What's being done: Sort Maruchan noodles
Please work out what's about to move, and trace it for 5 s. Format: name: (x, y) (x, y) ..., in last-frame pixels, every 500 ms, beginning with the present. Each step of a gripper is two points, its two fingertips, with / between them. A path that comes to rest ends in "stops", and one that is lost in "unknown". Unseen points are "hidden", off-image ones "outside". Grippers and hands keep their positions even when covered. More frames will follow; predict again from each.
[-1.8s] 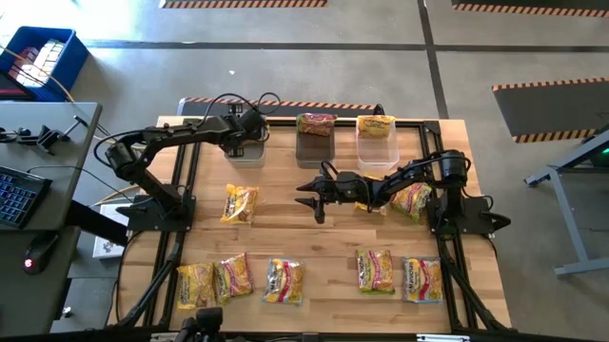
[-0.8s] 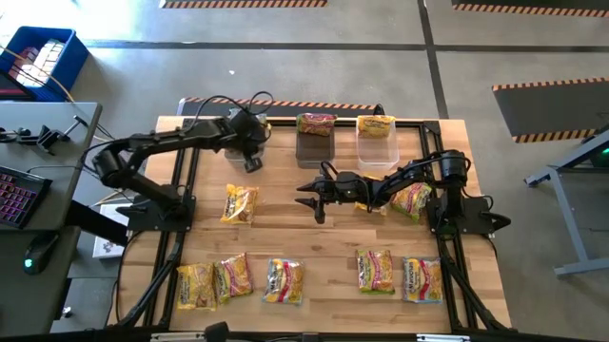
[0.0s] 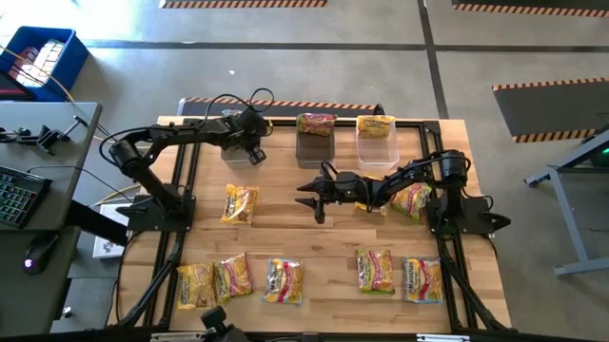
robot's left gripper: (255, 140)/(255, 140) (257, 131)/(257, 131) (251, 131)/(251, 131) (248, 136)/(248, 136) (255, 138)/(255, 138) (232, 142)/(232, 142) (226, 152)/(226, 152) (232, 142)/(232, 142) (236, 139)/(236, 139) (233, 139)/(237, 142) (240, 156)/(243, 158)

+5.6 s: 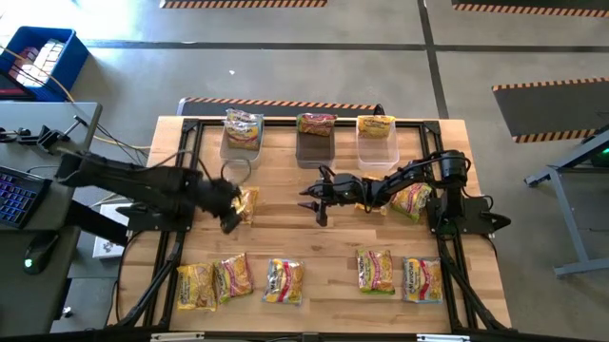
green and pink noodle packet: (233, 277) (234, 277) (244, 272) (267, 248) (282, 228) (285, 225) (281, 223) (284, 196) (289, 169) (289, 164) (289, 163)
robot's left gripper: (239, 221)/(240, 221) (218, 254)/(222, 262) (230, 265)/(231, 270) (262, 229)/(262, 229) (283, 211)/(283, 211) (289, 210)/(289, 210) (287, 204)/(287, 205) (267, 186)/(267, 190) (257, 170)/(258, 175) (262, 162)/(264, 172) (280, 155)/(282, 168)
robot's right gripper: (298, 203)/(299, 195) (299, 205)/(299, 197) (299, 205)/(299, 197) (295, 202)/(296, 195) (292, 219)/(291, 208) (291, 222)/(291, 213) (286, 222)/(286, 218) (288, 199)/(287, 194) (296, 169)/(297, 162) stops

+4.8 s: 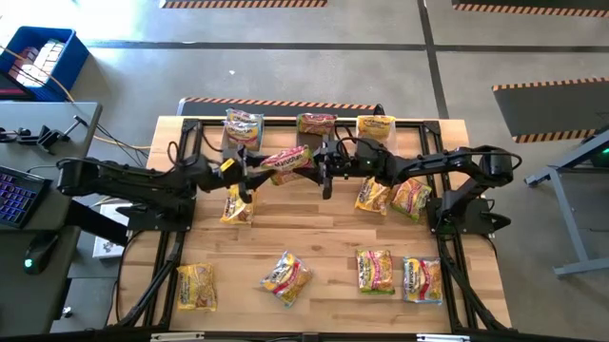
green and pink noodle packet: (289, 163) (290, 163) (292, 167) (300, 171) (300, 167) (304, 157) (308, 146) (312, 136) (310, 132) (310, 129) (314, 129)
robot's left gripper: (275, 158)/(277, 170) (280, 158)/(281, 166) (282, 165)/(282, 169) (294, 167)/(295, 172) (295, 160)/(296, 166) (289, 153)/(291, 162) (278, 159)/(280, 168) (280, 164)/(281, 173) stops
robot's right gripper: (295, 168)/(295, 161) (295, 170)/(296, 162) (313, 167)/(317, 149) (303, 171)/(304, 153) (304, 177)/(304, 164) (307, 160)/(307, 155) (318, 137)/(318, 132) (317, 141)/(318, 136) (316, 136)/(316, 132) (316, 134)/(317, 130) (320, 133)/(321, 129)

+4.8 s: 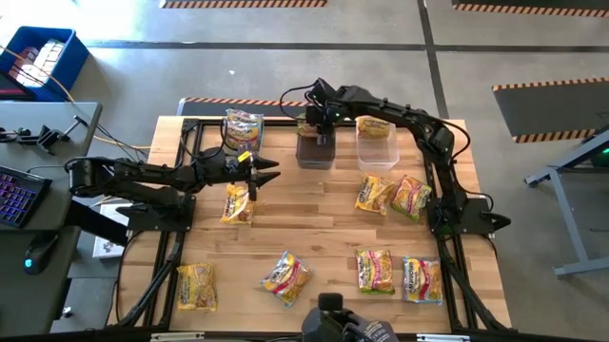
yellow noodle packet: (375, 194) (375, 194) (375, 194) (375, 194) (375, 194) (375, 194) (375, 194) (375, 194) (374, 195) (353, 203) (347, 204)
robot's left gripper: (279, 165)/(281, 173) (279, 165)/(281, 174) (279, 166)/(280, 174) (279, 167)/(280, 175) (279, 167)/(280, 175) (279, 167)/(280, 175) (278, 168)/(280, 176) (281, 179)/(281, 188) (290, 190)/(290, 197) (304, 197)/(305, 204) (313, 207)/(314, 215)
robot's right gripper: (318, 132)/(319, 127) (321, 137)/(321, 133) (317, 133)/(318, 125) (317, 130)/(320, 118) (318, 137)/(318, 137) (320, 132)/(320, 130) (330, 123)/(330, 123) (352, 172)/(352, 172) (374, 199)/(374, 199) (347, 211)/(347, 211) (353, 200)/(353, 200)

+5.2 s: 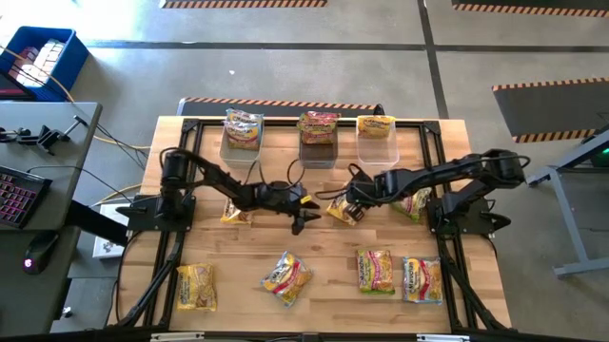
yellow noodle packet: (346, 204) (343, 206) (335, 203) (329, 199) (323, 198) (318, 198) (313, 198) (313, 177) (315, 152) (342, 142) (369, 131)
robot's left gripper: (320, 210)/(321, 218) (324, 208)/(326, 217) (324, 203)/(324, 203) (321, 189)/(321, 189) (319, 194)/(319, 194) (318, 188)/(318, 188) (315, 183)/(315, 183) (294, 176)/(294, 180) (271, 174)/(271, 176) stops
robot's right gripper: (361, 197)/(361, 197) (352, 201)/(352, 201) (341, 202)/(342, 201) (330, 195)/(333, 182) (326, 191)/(323, 178) (327, 202)/(320, 190) (316, 205)/(311, 198) (311, 199)/(309, 194) (321, 162)/(321, 156) (361, 137)/(362, 131) (377, 135)/(378, 130)

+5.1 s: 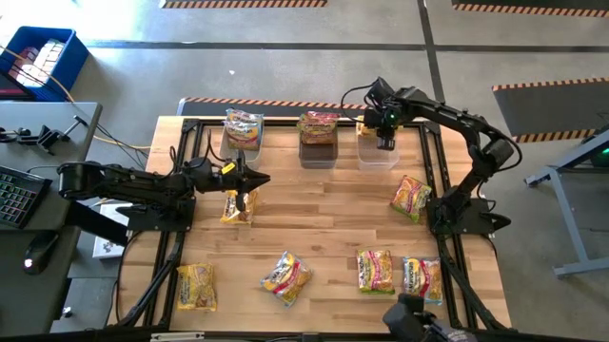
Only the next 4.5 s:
robot's left gripper: (271, 178)/(271, 179) (271, 178)/(271, 179) (271, 177)/(271, 179) (271, 178)/(271, 180) (270, 177)/(271, 178) (271, 176)/(271, 178) (250, 187)/(252, 193) (221, 206)/(227, 214) (225, 214)/(230, 222) (226, 212)/(230, 218)
robot's right gripper: (379, 134)/(380, 129) (376, 139)/(376, 133) (373, 135)/(375, 125) (371, 129)/(374, 119) (367, 124)/(368, 120) (345, 127)/(345, 126) (338, 148)/(338, 148) (334, 160)/(334, 160) stops

